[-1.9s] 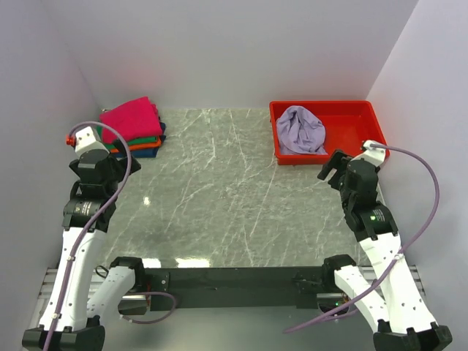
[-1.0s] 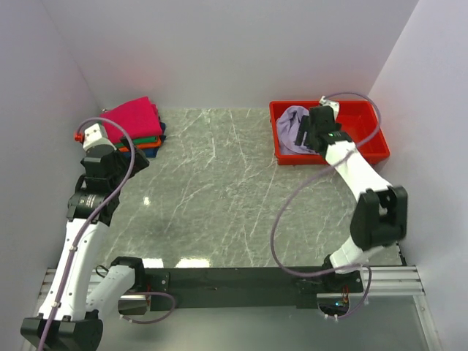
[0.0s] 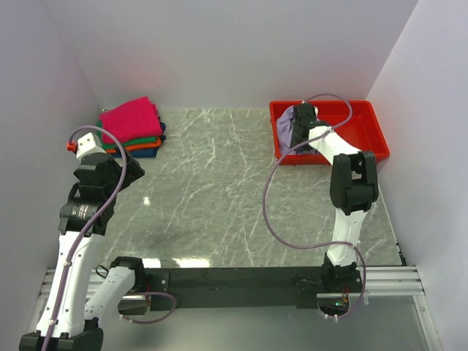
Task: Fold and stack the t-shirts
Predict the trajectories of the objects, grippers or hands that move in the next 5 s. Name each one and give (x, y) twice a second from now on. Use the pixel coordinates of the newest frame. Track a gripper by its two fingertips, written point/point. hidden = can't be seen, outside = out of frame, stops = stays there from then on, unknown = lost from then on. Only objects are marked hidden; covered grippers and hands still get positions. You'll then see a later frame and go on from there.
lavender t-shirt: (301, 132) (300, 127) (298, 140) (256, 159) (262, 183) (264, 196) stops
robot's left gripper: (112, 178)/(138, 163) (113, 174)/(138, 159) (119, 160)/(145, 150) (125, 161)/(152, 153) (146, 185)/(168, 178) (184, 203)/(204, 199) (205, 204)/(222, 202) (211, 206)/(225, 206) (214, 205)/(214, 205) (176, 176)/(176, 176) (168, 187)/(193, 183)
robot's right gripper: (296, 148)/(301, 149) (306, 116)/(306, 116) (289, 100)/(289, 100) (235, 123)/(235, 123) (266, 200)/(266, 200) (278, 214)/(297, 219) (286, 204)/(304, 210) (288, 199)/(305, 206) (286, 196)/(303, 202) (276, 190)/(293, 194) (255, 194)/(271, 194)

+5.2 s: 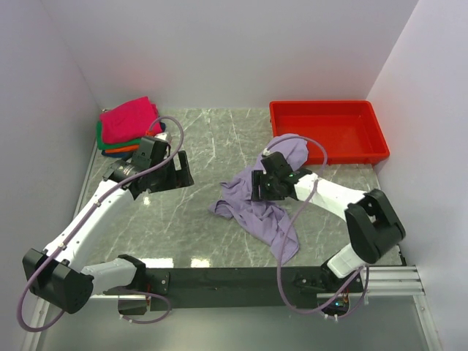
lavender t-shirt: (264, 197) (252, 186) (239, 174) (230, 172) (224, 186) (222, 192) (222, 192) (222, 192) (219, 191) (215, 189) (212, 188)
robot's left gripper: (169, 188)/(193, 183) (170, 189)/(195, 184) (163, 187)/(188, 181) (157, 187)/(182, 181) (163, 195)/(187, 189) (186, 197)/(207, 194) (212, 208)/(232, 209) (222, 213)/(235, 214) (214, 190)/(214, 190) (183, 185)/(183, 185) (171, 185)/(171, 185)
robot's right gripper: (252, 198)/(267, 198) (243, 201)/(254, 199) (230, 175)/(230, 175) (211, 149)/(211, 149) (208, 146)/(221, 147) (237, 175)/(257, 177) (245, 189)/(264, 191) (251, 193)/(269, 196) (246, 205)/(265, 205) (226, 206)/(242, 204) (236, 213)/(236, 213)

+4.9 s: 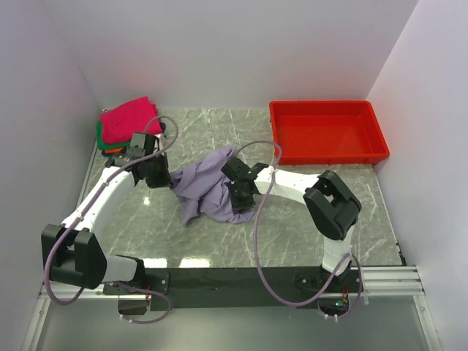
lavender t-shirt: (212, 187) (210, 193) (212, 199) (214, 201) (215, 201) (215, 201) (215, 201) (212, 200) (208, 199) stops
robot's left gripper: (173, 185)/(173, 185) (141, 174)/(141, 174) (124, 179)/(145, 171) (157, 202)/(178, 196) (179, 233)/(198, 228) (187, 233)/(207, 227) (195, 229)/(198, 229) (186, 190)/(186, 190) (138, 166)/(138, 166) (135, 165)/(135, 165) (133, 165)/(133, 165)
robot's right gripper: (235, 213)/(238, 212) (264, 182)/(264, 182) (282, 198)/(284, 198) (268, 182)/(276, 183) (267, 182)/(275, 183) (269, 184)/(277, 184) (272, 188)/(280, 188) (278, 198)/(283, 198) (276, 199)/(287, 200) (279, 184)/(290, 188) (288, 185)/(298, 190)

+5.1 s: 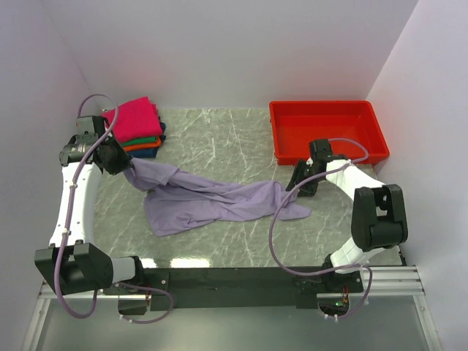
lavender t-shirt: (206, 198) (205, 197) (200, 179) (199, 135) (209, 168) (218, 196) (218, 196) (218, 196) (218, 196) (219, 195) (221, 183)
robot's left gripper: (132, 165)/(132, 165) (130, 165)/(130, 165) (118, 119)/(118, 119) (114, 120)/(114, 120) (126, 178)/(126, 178) (125, 179)/(125, 179) (125, 179)/(125, 179) (125, 180)/(125, 180) (126, 180)/(126, 180) (126, 179)/(126, 179) (122, 146)/(122, 146)
robot's right gripper: (287, 190)/(297, 195) (286, 200)/(291, 203) (288, 140)/(288, 140) (291, 159)/(291, 159) (272, 186)/(285, 188) (262, 177)/(272, 178) (260, 173)/(270, 175) (262, 172)/(271, 174) (260, 173)/(268, 175) (263, 175)/(263, 175) (272, 149)/(272, 149)

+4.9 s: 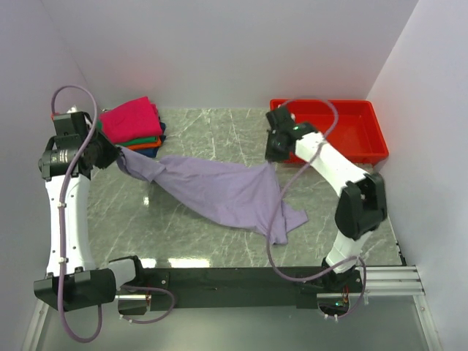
lavender t-shirt: (223, 190) (206, 142) (208, 154) (227, 184) (223, 153) (223, 106) (229, 157) (239, 212) (230, 217) (227, 209) (227, 209)
robot's left gripper: (123, 152)/(123, 152) (109, 89)/(109, 89) (94, 94)/(94, 94) (92, 113)/(92, 113) (105, 34)/(105, 34) (91, 23)/(91, 23) (71, 85)/(71, 85) (104, 106)/(104, 106) (173, 131)/(173, 131) (179, 140)/(179, 140) (185, 124)/(186, 123)
robot's right gripper: (271, 160)/(271, 160) (299, 99)/(299, 99) (350, 124)/(350, 124) (372, 127)/(372, 127) (352, 66)/(352, 66) (376, 55)/(376, 55) (414, 107)/(414, 107) (392, 130)/(392, 130) (324, 165)/(324, 165) (320, 161)/(320, 161) (323, 158)/(323, 158)

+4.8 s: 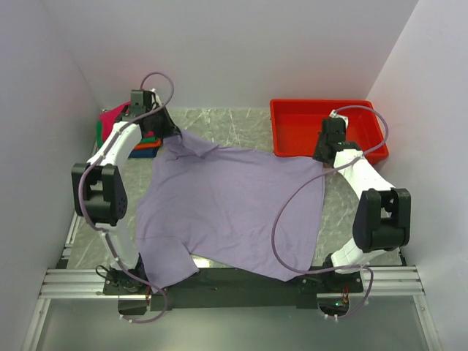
lavender t-shirt: (227, 209) (227, 209) (227, 209) (227, 209) (227, 209) (229, 207) (231, 200) (233, 197) (233, 196) (235, 196) (241, 189)
robot's left gripper: (181, 133)/(181, 133) (179, 119)/(193, 109) (172, 140)/(190, 129) (181, 170)/(201, 161) (186, 176)/(205, 168) (192, 170)/(211, 163) (200, 157)/(218, 149) (199, 156)/(217, 148) (186, 182)/(206, 173) (191, 177)/(210, 168) (202, 159)/(219, 150)
robot's right gripper: (321, 157)/(321, 157) (321, 157)/(328, 160) (309, 155)/(319, 158) (293, 176)/(302, 178) (285, 185)/(293, 187) (283, 187)/(291, 189) (285, 182)/(292, 184) (285, 175)/(294, 178) (270, 198)/(279, 199) (270, 201)/(278, 203) (280, 192)/(287, 195)

